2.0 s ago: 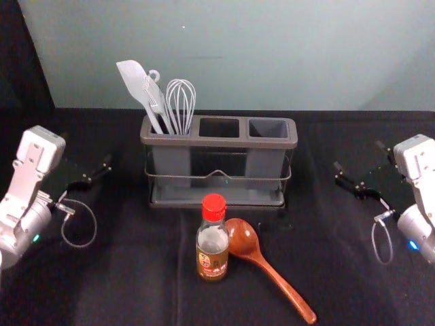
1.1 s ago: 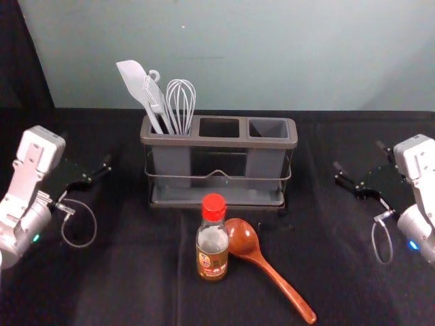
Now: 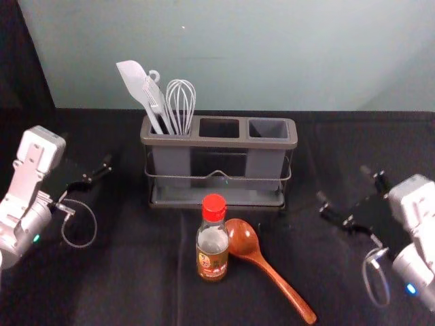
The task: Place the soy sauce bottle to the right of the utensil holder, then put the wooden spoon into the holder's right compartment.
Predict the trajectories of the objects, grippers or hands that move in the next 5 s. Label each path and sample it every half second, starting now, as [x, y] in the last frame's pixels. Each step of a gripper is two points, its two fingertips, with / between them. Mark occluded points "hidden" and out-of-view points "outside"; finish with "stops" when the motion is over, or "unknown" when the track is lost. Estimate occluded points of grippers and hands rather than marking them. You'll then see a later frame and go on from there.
soy sauce bottle with red cap: [213, 241] [213, 241] [213, 241] [213, 241] [213, 241] [212, 240] [227, 232] [285, 218] [312, 200] [318, 179] [318, 165]
robot's right gripper: [323, 196]/[363, 171] [279, 219]/[320, 189] [234, 229]/[273, 194] [201, 223]/[238, 187] [191, 220]/[222, 190] [200, 213]/[215, 199] [214, 203]/[230, 189] [286, 187]/[302, 176] [330, 169]/[346, 161] [328, 141]/[344, 134] [321, 130]/[336, 124]

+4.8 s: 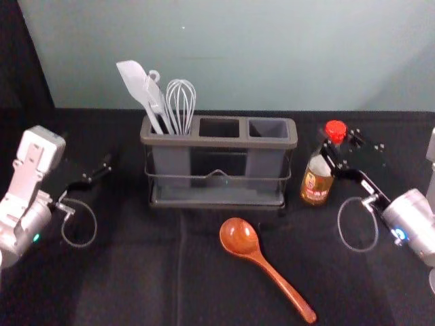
soy sauce bottle with red cap: [322, 166] [313, 162] [310, 162] stops
robot's right gripper: [324, 133]/[338, 126] [317, 129]/[331, 124] [311, 131]/[331, 123] [311, 121]/[351, 104] [284, 131]/[325, 107] [241, 178]/[279, 152] [222, 206]/[257, 180] [223, 204]/[258, 178] [217, 215]/[252, 191] [218, 231]/[253, 209] [219, 249]/[253, 226]

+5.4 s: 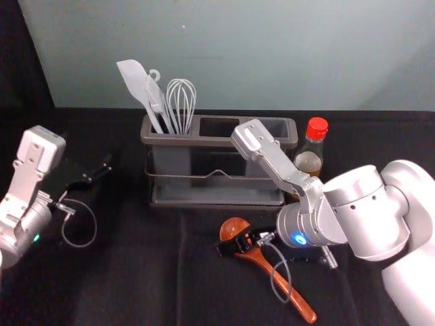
wooden spoon: [262, 263] [262, 263] [262, 263] [262, 263] [268, 250] [274, 237] [280, 222] [288, 203] [284, 199] [283, 184] [281, 158]
robot's right gripper: [222, 248]/[255, 225] [225, 250]/[258, 226] [224, 249]/[257, 226] [223, 251]/[253, 227] [224, 248]/[252, 227] [232, 228]/[262, 205] [248, 202]/[280, 177] [256, 187]/[292, 160] [253, 187]/[289, 160] [253, 187]/[289, 159] [252, 145]/[289, 117]

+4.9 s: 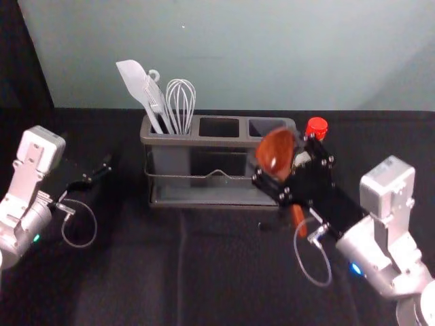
wooden spoon: [283, 173] [276, 103] [273, 59] [273, 60] [273, 81] [273, 100] [272, 110] [269, 121] [262, 129] [256, 128] [256, 128]
robot's right gripper: [254, 157]/[291, 130] [247, 82]/[288, 54] [247, 36]/[290, 7] [253, 39]/[294, 13] [255, 63]/[294, 40] [256, 83]/[293, 61] [257, 93]/[293, 73] [253, 99]/[288, 79] [250, 95]/[293, 70] [271, 53]/[323, 21] [326, 29]/outside

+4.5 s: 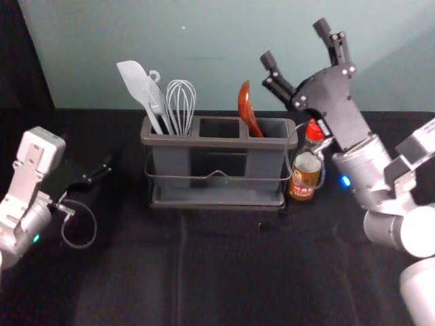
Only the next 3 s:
robot's right gripper: [271, 53]/[323, 21] [326, 29]/outside [343, 92]/[385, 73] [337, 141]/[373, 127] stops

